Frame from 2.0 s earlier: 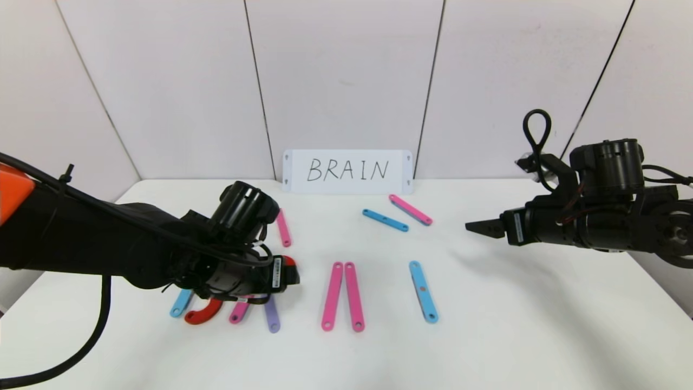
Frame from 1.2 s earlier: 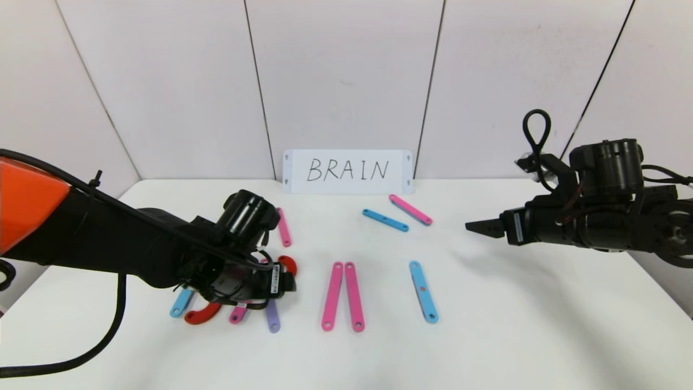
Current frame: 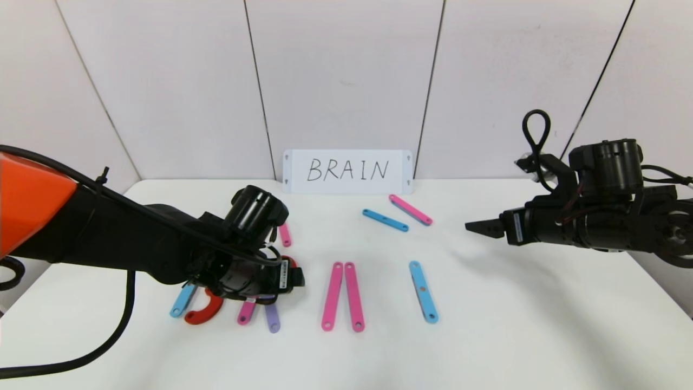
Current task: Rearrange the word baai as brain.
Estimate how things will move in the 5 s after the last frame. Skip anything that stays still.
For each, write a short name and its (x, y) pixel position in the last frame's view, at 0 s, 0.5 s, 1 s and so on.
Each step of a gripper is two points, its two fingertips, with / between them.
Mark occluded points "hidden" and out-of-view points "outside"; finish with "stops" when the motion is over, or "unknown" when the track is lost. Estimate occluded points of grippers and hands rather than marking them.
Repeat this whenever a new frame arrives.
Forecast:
dark pink strip: (283, 227) (283, 227) (283, 227) (283, 227) (283, 227) (282, 227) (280, 226) (280, 225) (301, 221) (329, 223) (344, 223)
robot's left gripper: (249, 285)/(299, 281) (250, 283)/(300, 278) (245, 255)/(296, 249) (251, 221)/(296, 216) (257, 226)/(299, 221) (264, 228)/(295, 225) (277, 227)/(283, 227) (276, 221)/(282, 221) (298, 219)/(304, 219) (327, 217)/(333, 217) (350, 224)/(356, 223)
robot's right gripper: (469, 231)/(506, 223) (469, 231)/(506, 223) (468, 232)/(505, 223) (468, 229)/(505, 221) (468, 230)/(505, 222) (468, 230)/(505, 222) (468, 230)/(505, 222) (478, 218)/(516, 212) (495, 203)/(532, 200) (501, 199)/(537, 198) (502, 199)/(539, 197)

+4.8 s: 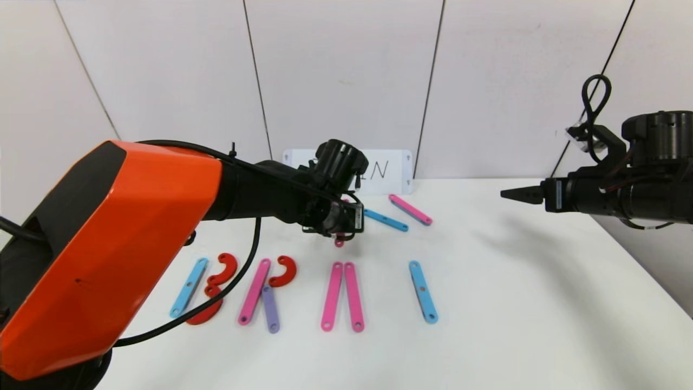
dark pink strip: (342, 222) (346, 224) (349, 226) (352, 227) stops
robot's left gripper: (339, 221)/(345, 221) (355, 222)/(360, 222) (349, 224)/(354, 224) (349, 224)/(355, 224) (348, 223)/(358, 222) (335, 220)/(371, 218) (305, 189)/(347, 184) (254, 166)/(297, 160) (187, 165)/(222, 163) (172, 157)/(207, 155) (171, 157)/(206, 155)
robot's right gripper: (502, 199)/(538, 197) (502, 199)/(539, 198) (503, 199)/(539, 198) (503, 200)/(540, 199) (504, 200)/(540, 199) (504, 200)/(540, 199) (502, 199)/(538, 198) (484, 194)/(521, 190) (430, 186)/(472, 182) (375, 196)/(419, 188) (343, 214)/(385, 209)

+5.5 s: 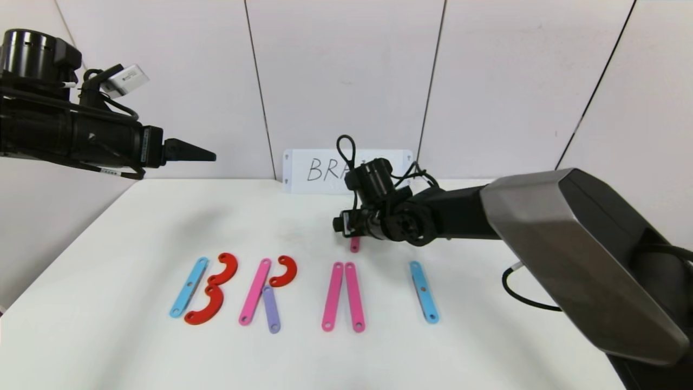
dark pink strip: (356, 231) (356, 231) (355, 231) (361, 220) (400, 222) (443, 257) (461, 274) (460, 283) (461, 285) (477, 285) (481, 285)
robot's right gripper: (336, 228)/(377, 224) (338, 235)/(371, 231) (351, 235)/(357, 234) (357, 222)/(363, 221) (397, 226)/(403, 226) (443, 262)/(450, 263) (458, 278)/(465, 279) (457, 286)/(464, 286) (455, 286)/(464, 287) (441, 284)/(481, 287) (437, 280)/(487, 285)

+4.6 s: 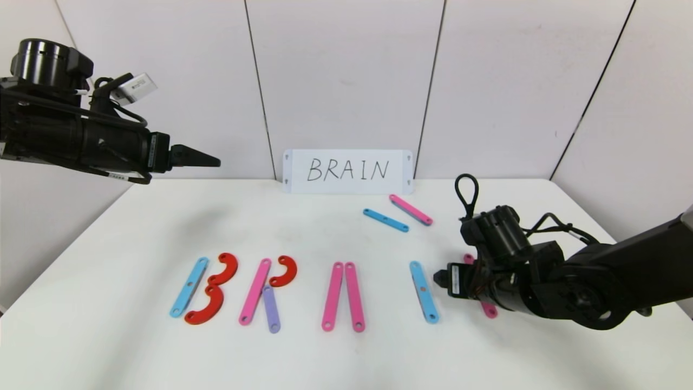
blue strip: (386, 220) (386, 220) (386, 220) (386, 220) (386, 220) (386, 220) (386, 220) (386, 220) (383, 222) (383, 219) (400, 208)
robot's right gripper: (439, 284)/(484, 287) (436, 278)/(486, 283) (432, 273)/(480, 279) (409, 240)/(455, 236) (379, 227)/(417, 215) (365, 231)/(400, 218) (366, 234)/(399, 221) (368, 234)/(396, 224) (380, 232)/(385, 230) (381, 229)/(386, 228) (393, 210)/(398, 208)

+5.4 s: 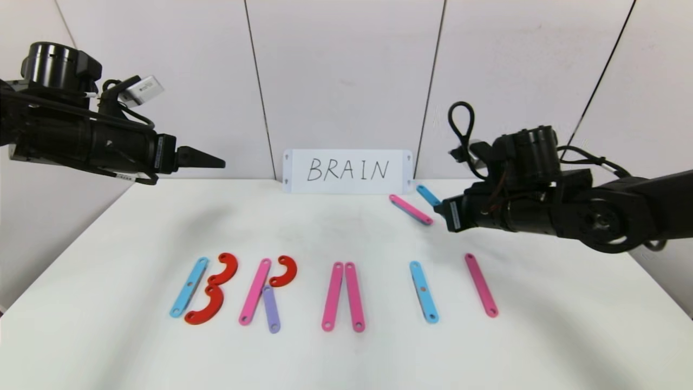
blue strip: (436, 205) (472, 238) (499, 268) (509, 284) (509, 284) (506, 282) stops
robot's right gripper: (437, 213)/(442, 212) (478, 255)/(484, 254) (500, 276)/(506, 274) (510, 293)/(515, 291) (509, 289)/(514, 287) (506, 291)/(511, 289) (502, 288)/(508, 286) (500, 287)/(510, 284) (490, 282)/(525, 273) (477, 253)/(515, 242) (433, 217)/(467, 207)

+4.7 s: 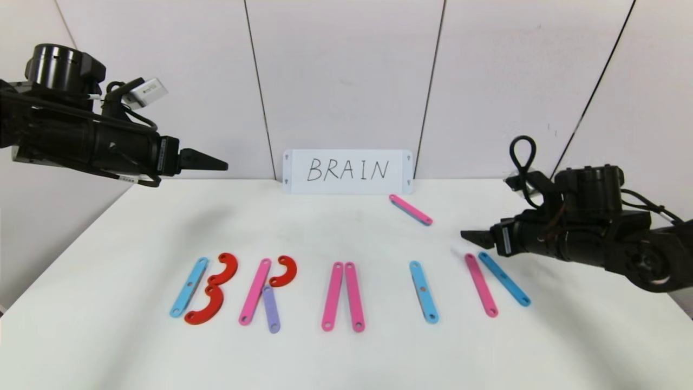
pink strip with blue underside: (410, 210) (410, 210) (410, 210) (410, 210) (410, 211) (421, 212) (453, 214) (482, 225) (508, 246) (525, 262) (524, 266)
robot's right gripper: (464, 240)/(501, 229) (421, 213)/(454, 203) (403, 215)/(434, 205) (398, 221)/(427, 211) (407, 218)/(416, 215) (411, 215)/(416, 213) (442, 207)/(447, 206) (488, 239)/(494, 239) (516, 259)/(524, 260) (518, 268)/(525, 269) (518, 274)/(525, 275)

